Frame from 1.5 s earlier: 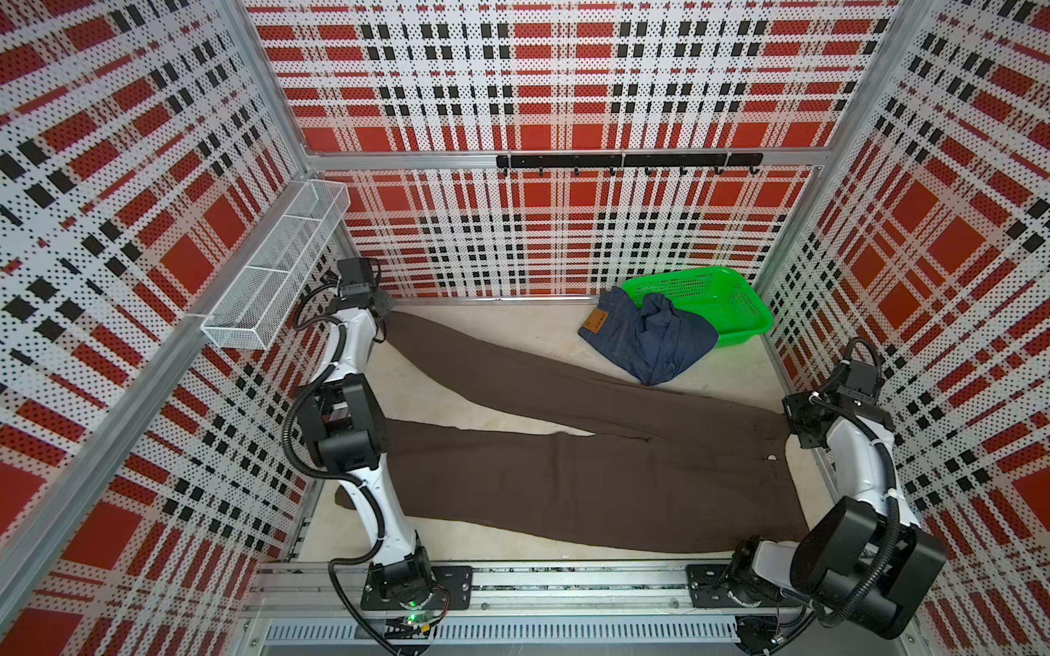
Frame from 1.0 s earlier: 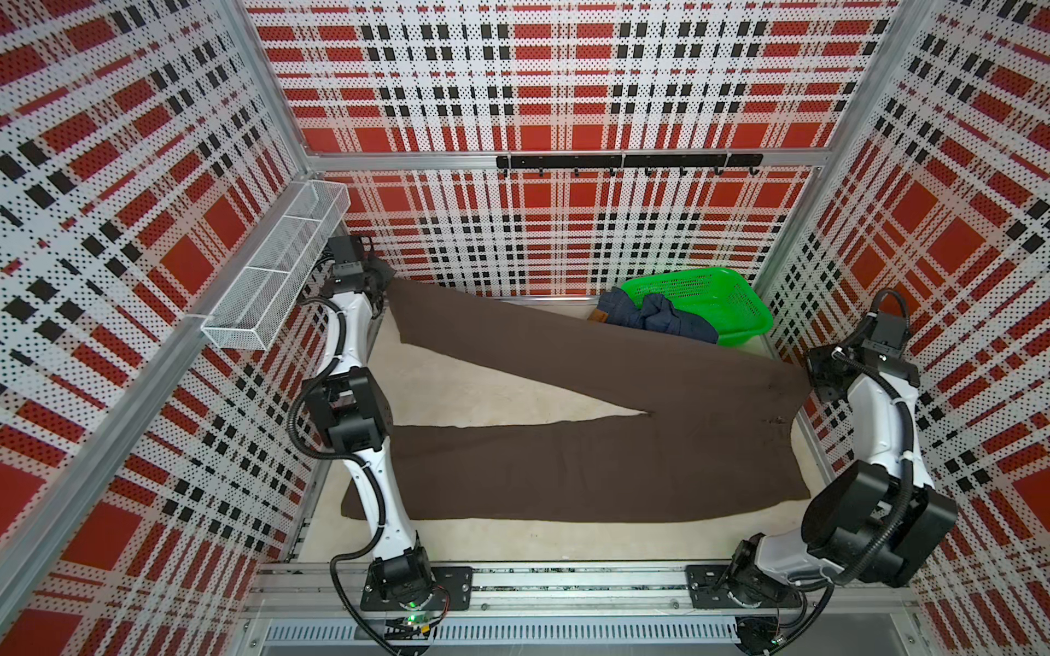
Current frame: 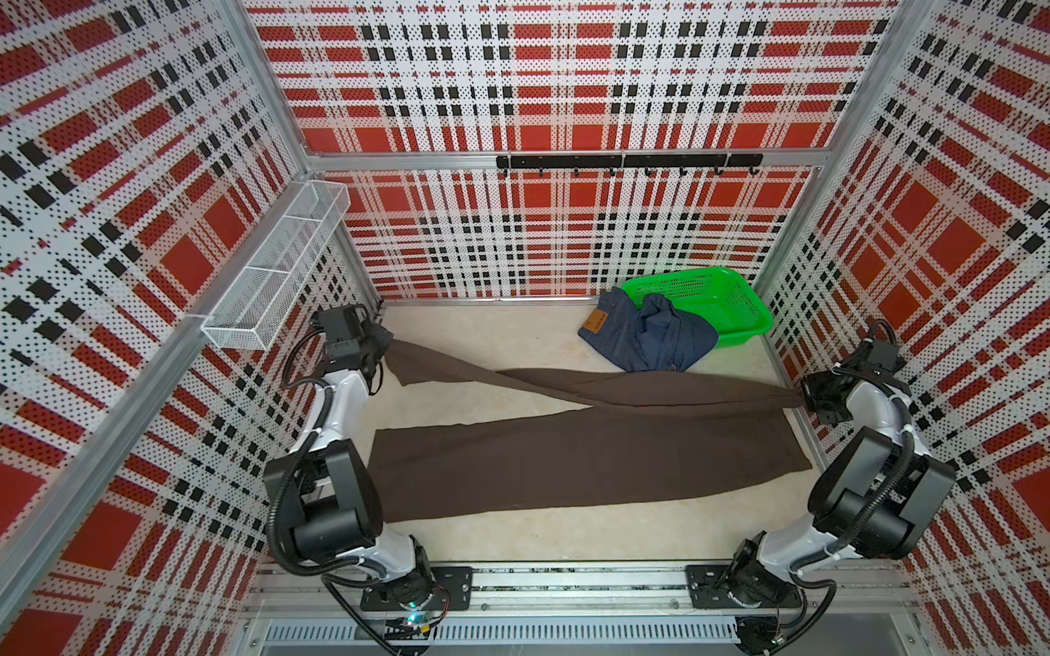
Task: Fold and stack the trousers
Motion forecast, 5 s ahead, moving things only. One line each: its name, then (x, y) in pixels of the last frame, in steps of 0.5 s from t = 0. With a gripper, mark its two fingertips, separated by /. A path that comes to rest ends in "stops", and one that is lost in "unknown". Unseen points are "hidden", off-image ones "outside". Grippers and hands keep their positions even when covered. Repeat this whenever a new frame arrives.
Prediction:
robot's left gripper: (376, 337)/(377, 336) (352, 378)/(354, 376) (352, 405)/(353, 403) (334, 386)/(335, 384) (344, 430)/(345, 428) (348, 441)/(348, 439) (334, 433)/(335, 431) (342, 446)/(342, 444) (339, 450)/(343, 437) (335, 421)/(346, 392) (408, 435)/(424, 411)
robot's right gripper: (807, 398)/(808, 399) (799, 417)/(799, 418) (799, 433)/(800, 434) (815, 419)/(815, 420) (803, 454)/(804, 455) (805, 464)/(806, 465) (810, 460)/(811, 462) (804, 470)/(804, 471) (801, 466)/(805, 481) (816, 421)/(825, 450) (708, 435)/(720, 452)

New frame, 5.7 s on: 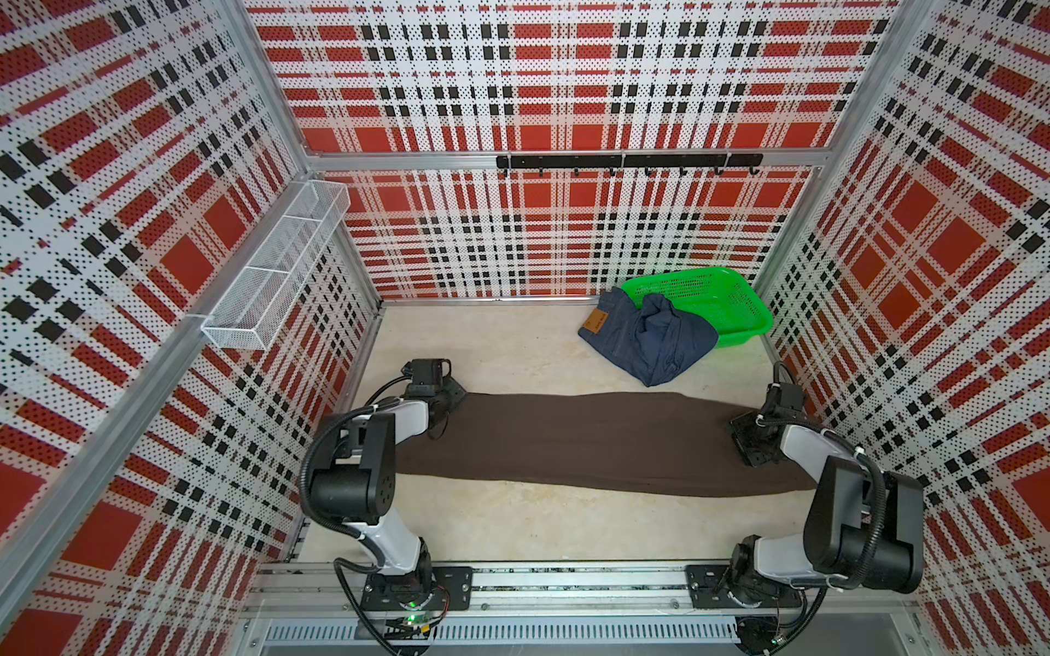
brown trousers: (607, 441) (610, 434) (610, 433) (610, 433) (610, 433) (610, 433) (610, 433) (600, 429) (573, 419) (578, 421) (597, 424)
robot's left gripper: (444, 404)/(458, 388) (448, 367)/(468, 351) (401, 347)/(428, 333) (406, 385)/(431, 375) (400, 395)/(429, 384) (403, 396)/(431, 386) (420, 396)/(436, 390) (425, 386)/(428, 385) (373, 358)/(376, 357) (426, 353)/(428, 352) (497, 385)/(499, 384)
robot's right gripper: (729, 431)/(739, 450) (729, 435)/(741, 454) (689, 415)/(704, 431) (678, 419)/(693, 434) (676, 420)/(691, 435) (674, 420)/(690, 435) (672, 418)/(687, 432) (671, 418)/(686, 432) (666, 408)/(683, 424) stops

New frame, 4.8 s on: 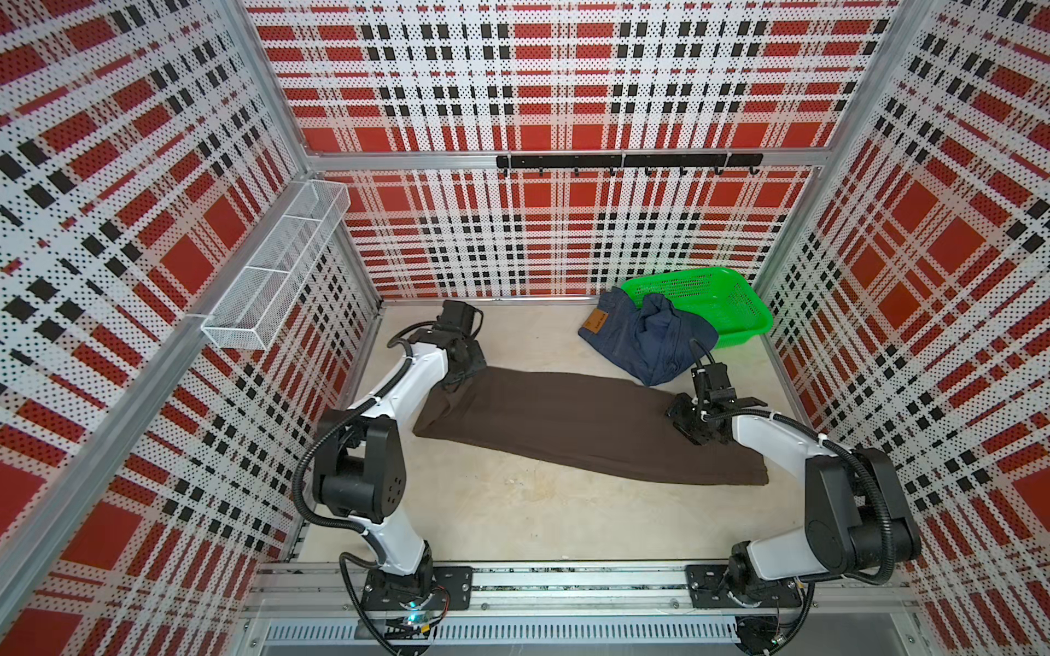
brown trousers: (591, 423) (605, 426) stops
robot's left gripper: (469, 370)/(471, 369) (526, 386)/(528, 385) (543, 391)/(546, 390) (555, 392)/(558, 391) (569, 400)/(571, 400) (572, 403)/(575, 402) (577, 371)/(605, 364) (527, 404)/(550, 394) (542, 421)/(548, 418) (543, 410)/(543, 410) (533, 393)/(534, 393)
robot's right gripper: (662, 414)/(678, 428) (662, 414)/(677, 428) (662, 415)/(677, 429) (663, 415)/(679, 428) (662, 415)/(678, 429) (662, 415)/(678, 429) (650, 406)/(668, 419) (597, 396)/(617, 405) (591, 398)/(610, 403) (595, 406)/(613, 404) (587, 399)/(605, 394)

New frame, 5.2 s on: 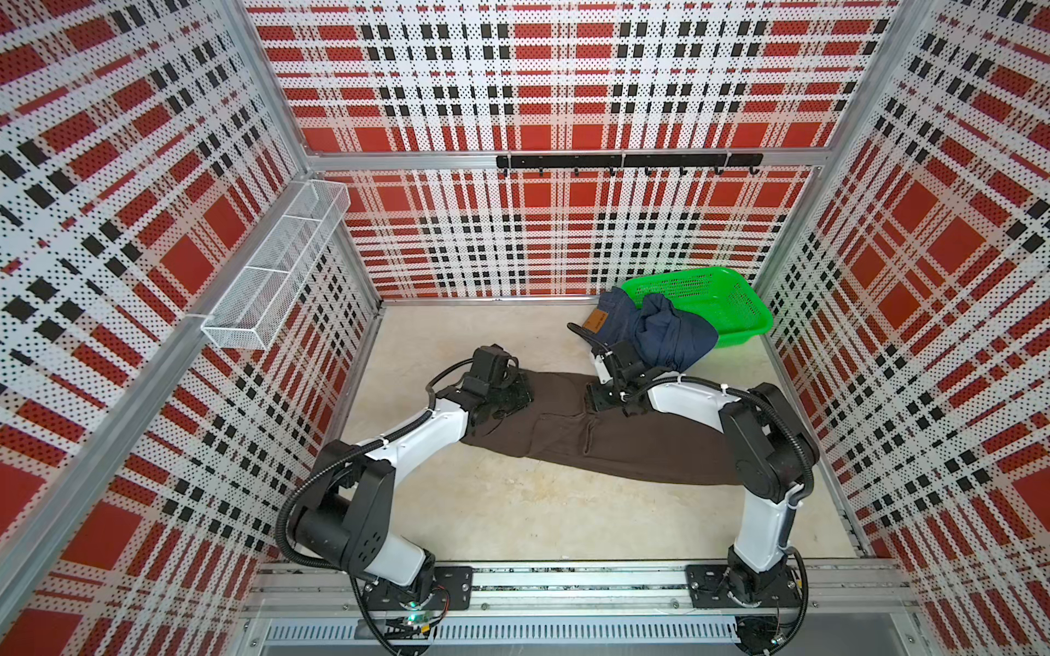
robot's left gripper: (534, 394)/(535, 394) (533, 398)/(538, 396) (534, 412)/(544, 407) (550, 438)/(557, 435) (542, 420)/(563, 414) (539, 428)/(554, 425) (580, 445)/(586, 445) (529, 397)/(551, 393) (472, 398)/(493, 387) stops
robot's right gripper: (585, 399)/(602, 394) (587, 402)/(597, 399) (616, 383)/(627, 383) (613, 384)/(626, 384) (602, 385)/(616, 385) (603, 384)/(618, 384) (603, 385)/(619, 385) (602, 387)/(617, 386) (595, 407)/(610, 400) (583, 405)/(601, 395) (587, 394)/(588, 394)

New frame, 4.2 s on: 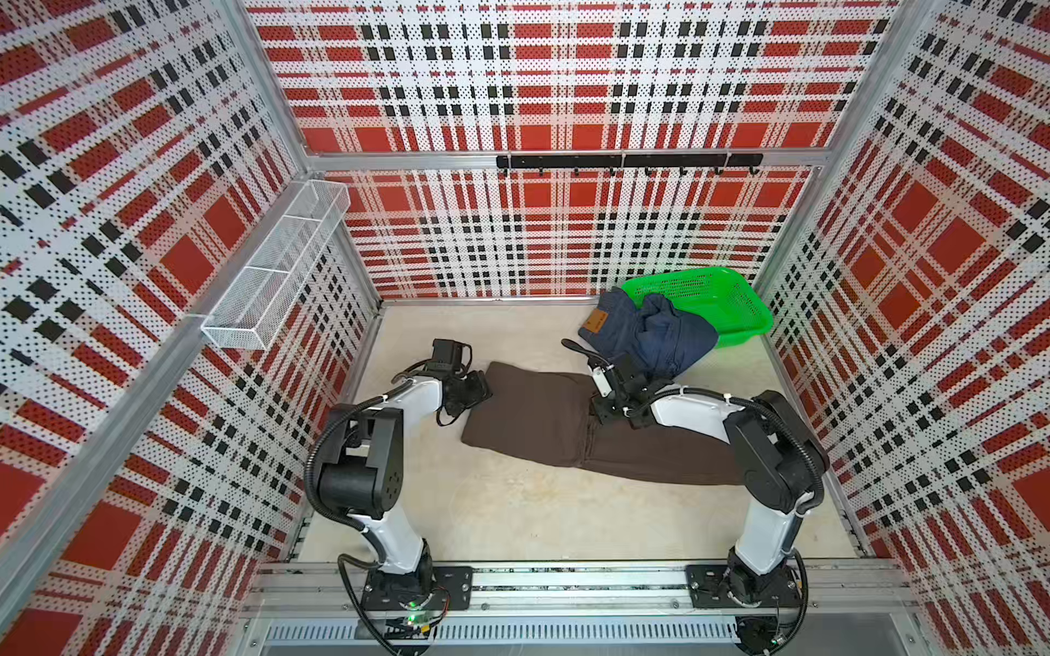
brown trousers: (612, 426) (612, 426) (612, 426) (612, 426) (612, 426) (609, 426) (561, 417) (521, 411) (525, 410) (551, 411) (564, 414)
robot's left gripper: (471, 402)/(493, 390) (473, 406)/(495, 393) (472, 405)/(494, 392) (472, 405)/(494, 392) (474, 398)/(497, 385) (482, 402)/(502, 394) (469, 397)/(470, 397) (393, 388)/(394, 387) (433, 379)/(435, 378) (529, 377)/(530, 377) (592, 389)/(593, 389)
robot's right gripper: (590, 408)/(606, 400) (581, 400)/(595, 392) (596, 390)/(596, 390) (603, 391)/(613, 389) (600, 389)/(614, 386) (605, 385)/(619, 382) (606, 378)/(623, 376) (614, 387)/(634, 389) (627, 403)/(648, 410) (625, 407)/(642, 413) (616, 411)/(626, 415)

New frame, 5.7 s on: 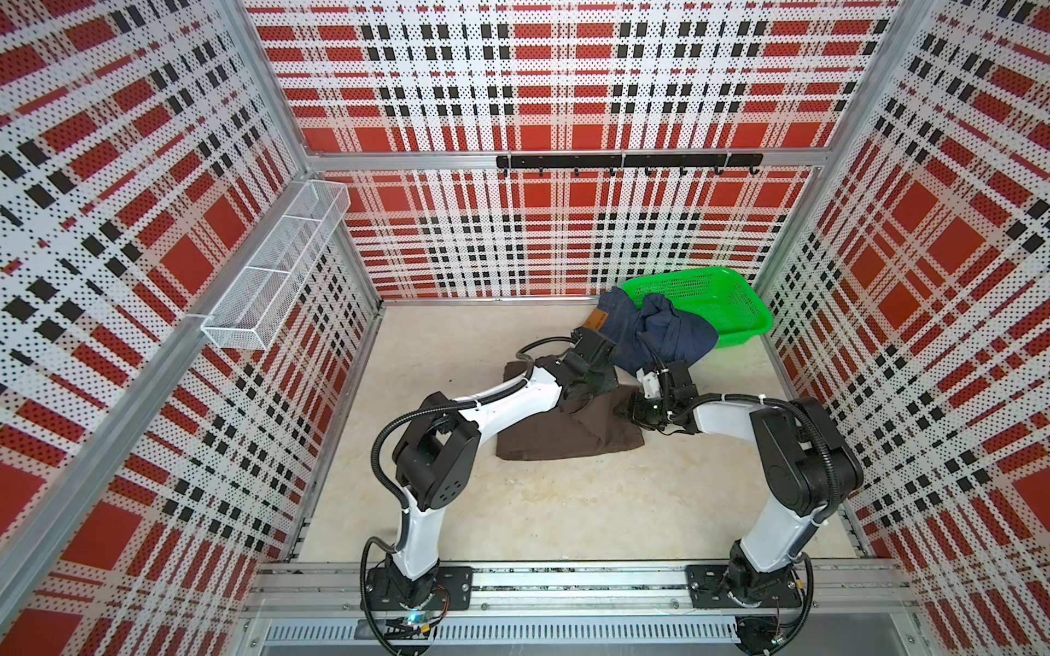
brown trousers: (569, 412) (571, 413) (571, 411) (566, 409) (532, 405) (525, 403) (513, 386) (486, 356) (451, 338) (436, 333) (436, 333)
robot's left gripper: (608, 381)/(609, 381) (605, 389)/(630, 382) (559, 387)/(586, 377) (517, 424)/(547, 413) (466, 394)/(498, 381) (506, 399)/(545, 390) (501, 423)/(538, 414) (466, 375)/(500, 366) (425, 354)/(457, 344) (417, 341)/(450, 329) (409, 346)/(448, 326)
robot's right gripper: (613, 413)/(623, 417) (628, 402)/(646, 408) (618, 382)/(633, 386) (620, 425)/(640, 428) (578, 411)/(594, 413) (592, 368)/(620, 368) (605, 392)/(634, 390) (607, 387)/(636, 386) (613, 384)/(642, 384) (633, 376)/(663, 377) (701, 379)/(738, 388)

